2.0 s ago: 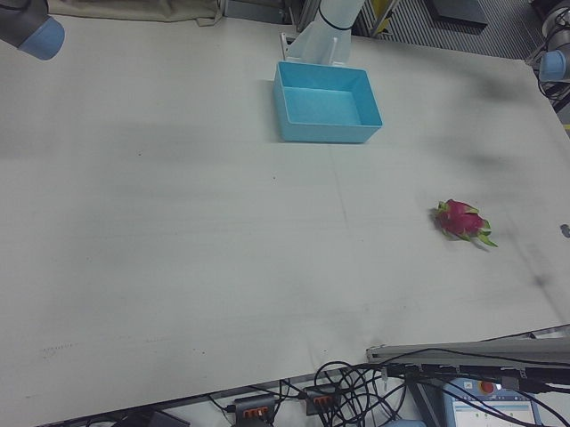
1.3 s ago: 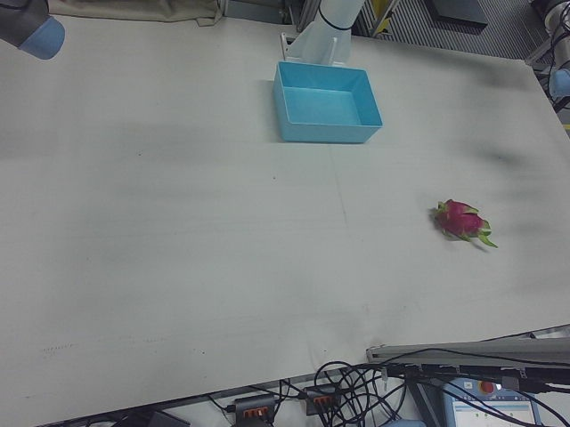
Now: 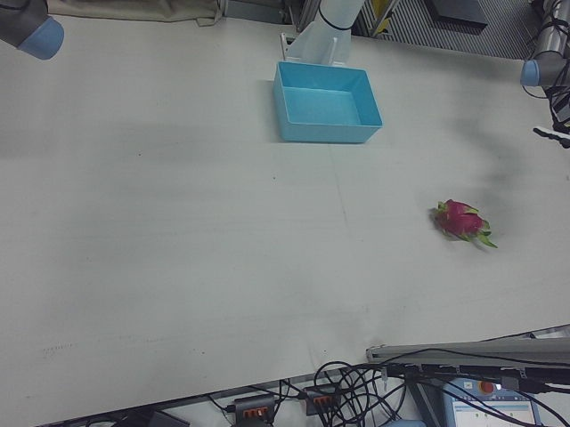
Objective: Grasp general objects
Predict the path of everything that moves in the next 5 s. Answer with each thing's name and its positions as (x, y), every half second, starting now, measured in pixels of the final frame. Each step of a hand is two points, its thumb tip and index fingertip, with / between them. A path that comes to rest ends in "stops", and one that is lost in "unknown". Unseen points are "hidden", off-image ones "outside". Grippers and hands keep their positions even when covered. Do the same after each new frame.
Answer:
five-fingered robot hand: (533, 130)/(568, 172) (497, 143)/(524, 192) (471, 161)/(498, 216) (457, 173)/(485, 229) (448, 178)/(472, 233) (439, 183)/(461, 237) (440, 185)/(465, 238) (440, 187)/(461, 239) (442, 192)/(459, 236) (444, 198)/(457, 234) (448, 201)/(457, 230)

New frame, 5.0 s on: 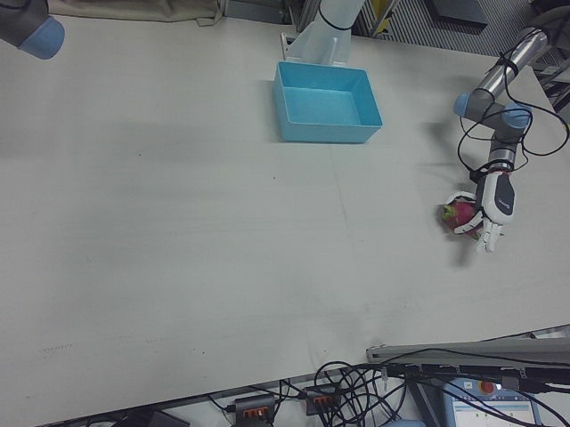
pink dragon fruit: (467, 218) (495, 202) (523, 187) (532, 168) (536, 149) (515, 129) (473, 106) (414, 81) (399, 68) (392, 55) (383, 41)
five-fingered robot hand: (446, 203)/(455, 231) (472, 181)/(487, 215) (497, 159)/(518, 199) (515, 133)/(527, 178) (532, 106)/(531, 155) (521, 86)/(507, 133) (488, 67)/(462, 107) (434, 48)/(401, 79) (421, 37)/(387, 64) (415, 25)/(380, 50) (407, 13)/(371, 35)

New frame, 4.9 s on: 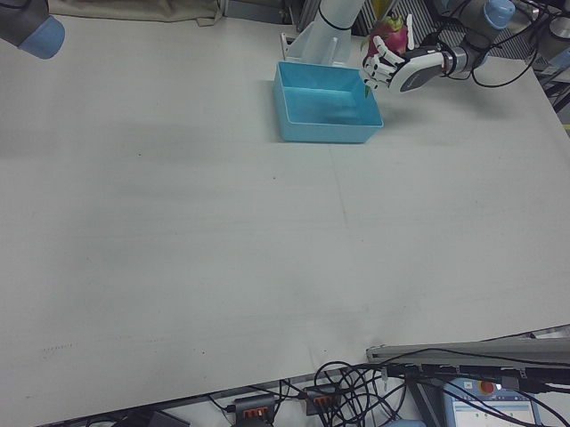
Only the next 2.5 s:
pink dragon fruit: (386, 44) (375, 34) (362, 30) (340, 55) (318, 79) (301, 98)
five-fingered robot hand: (410, 15)/(375, 38) (401, 7)/(361, 28) (393, 0)/(348, 21) (389, 0)/(341, 28) (386, 0)/(333, 35) (383, 0)/(327, 40)

